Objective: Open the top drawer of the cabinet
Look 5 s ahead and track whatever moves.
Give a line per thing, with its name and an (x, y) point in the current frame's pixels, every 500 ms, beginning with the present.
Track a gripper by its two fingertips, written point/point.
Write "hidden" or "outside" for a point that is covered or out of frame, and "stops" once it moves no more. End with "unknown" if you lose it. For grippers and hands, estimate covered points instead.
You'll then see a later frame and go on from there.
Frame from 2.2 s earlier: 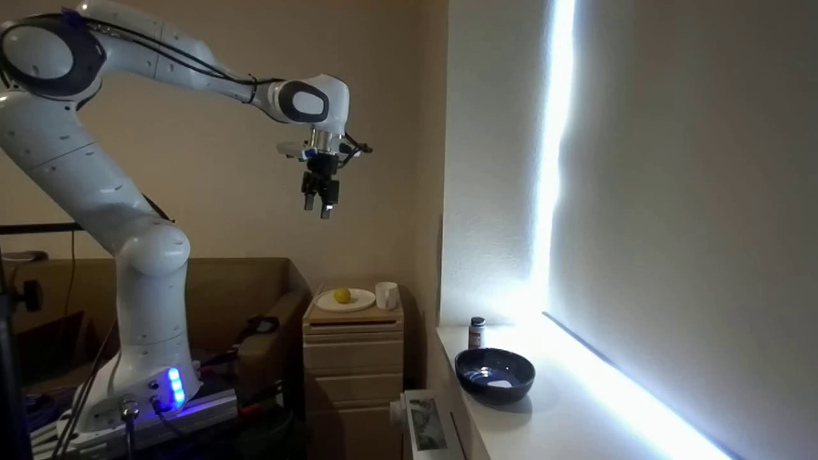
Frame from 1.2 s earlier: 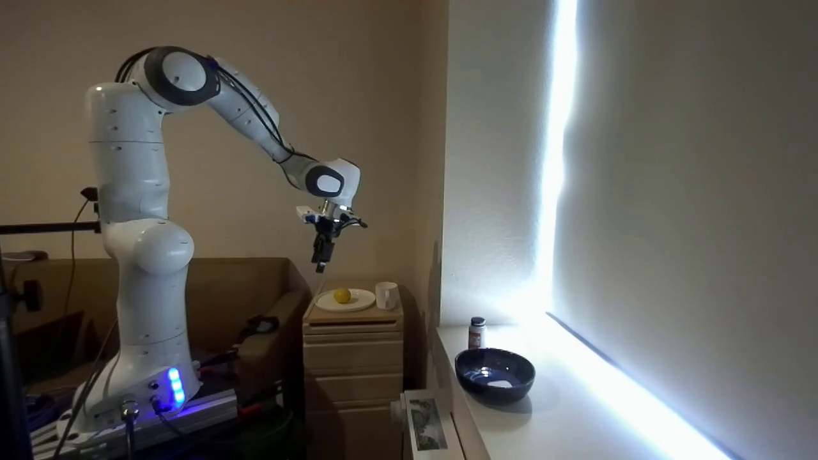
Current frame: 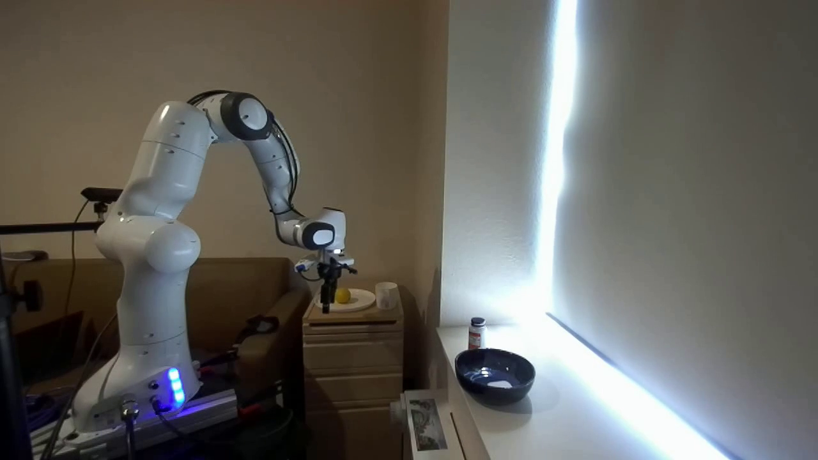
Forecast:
gripper: (327, 313)/(331, 303) (335, 322)/(341, 312) (338, 327)/(345, 316) (345, 325)/(347, 313) (344, 331)/(345, 319) (338, 336)/(340, 324) stops

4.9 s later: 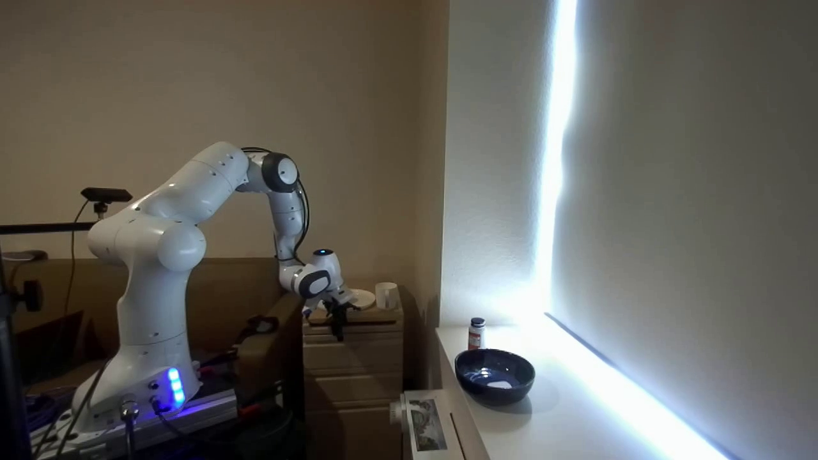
shallow wooden drawer: (354, 325) (354, 325) (354, 325) (354, 325) (354, 325) (354, 326) (353, 329) (352, 332) (351, 337) (349, 342) (348, 347)
gripper: (342, 339)/(345, 325) (342, 341)/(345, 326) (344, 342)/(344, 327) (343, 342)/(344, 327) (343, 341)/(344, 324) (343, 343)/(345, 326) (344, 342)/(344, 328) (340, 350)/(342, 337) (333, 364)/(337, 350) (324, 373)/(330, 355) (299, 380)/(312, 361)

